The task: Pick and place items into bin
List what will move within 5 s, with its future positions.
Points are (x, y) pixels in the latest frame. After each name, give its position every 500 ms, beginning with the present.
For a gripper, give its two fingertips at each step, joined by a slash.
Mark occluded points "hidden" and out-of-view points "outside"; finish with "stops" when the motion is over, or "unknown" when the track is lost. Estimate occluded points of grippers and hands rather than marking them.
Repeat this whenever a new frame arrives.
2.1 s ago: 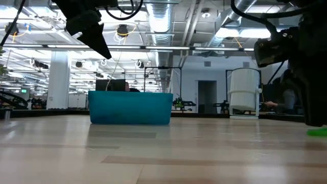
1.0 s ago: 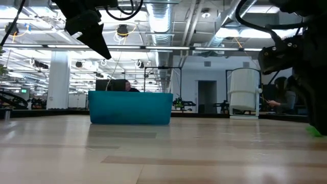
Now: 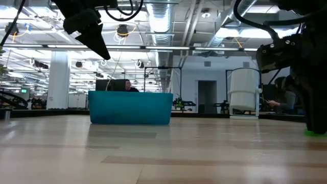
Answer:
green plastic utensil: (319, 133) (315, 132) (221, 77) (159, 84) (157, 95) hidden hidden hidden hidden hidden hidden
robot's left gripper: (108, 58)/(109, 59) (108, 58)/(108, 60) (114, 47)/(115, 50) (106, 46)/(109, 49) (97, 48)/(100, 51) (98, 48)/(100, 51) (98, 48)/(100, 51) (98, 52)/(101, 54) stops
robot's right gripper: (320, 134)/(316, 134) (309, 141)/(307, 141) (204, 71)/(204, 71) (145, 74)/(145, 74) (145, 90)/(146, 91) (158, 44)/(156, 51) outside/(319, 51) outside outside outside outside

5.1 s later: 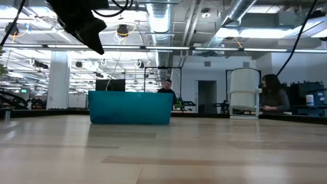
green plastic utensil: hidden hidden (295, 103) (166, 76) hidden hidden hidden hidden hidden hidden hidden
robot's left gripper: (99, 52)/(102, 54) (99, 52)/(102, 54) (100, 51)/(103, 53) (100, 50)/(103, 52) (100, 49)/(103, 51) (99, 51)/(102, 53) (99, 52)/(102, 54) (97, 55)/(100, 56) (78, 39)/(81, 41) (61, 33)/(64, 31) (71, 16)/(64, 11)
robot's right gripper: outside outside (287, 93)/(287, 93) (170, 64)/(170, 64) (153, 74)/(153, 74) (150, 75)/(150, 75) (153, 97)/(155, 96) (151, 88)/(152, 87) (180, 32)/(180, 31) (249, 20)/(249, 21) (274, 24)/(270, 28)

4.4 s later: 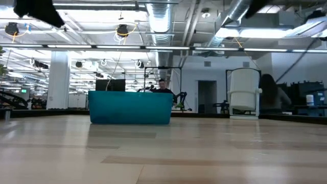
robot's left gripper: (62, 27)/(65, 26) (69, 17)/(62, 11) outside (65, 7)/(57, 1) (69, 27)/(62, 22) stops
robot's right gripper: (245, 17)/(245, 17) (268, 26)/(264, 30) (274, 23)/(270, 27) (270, 23)/(266, 27) (269, 34)/(265, 38) stops

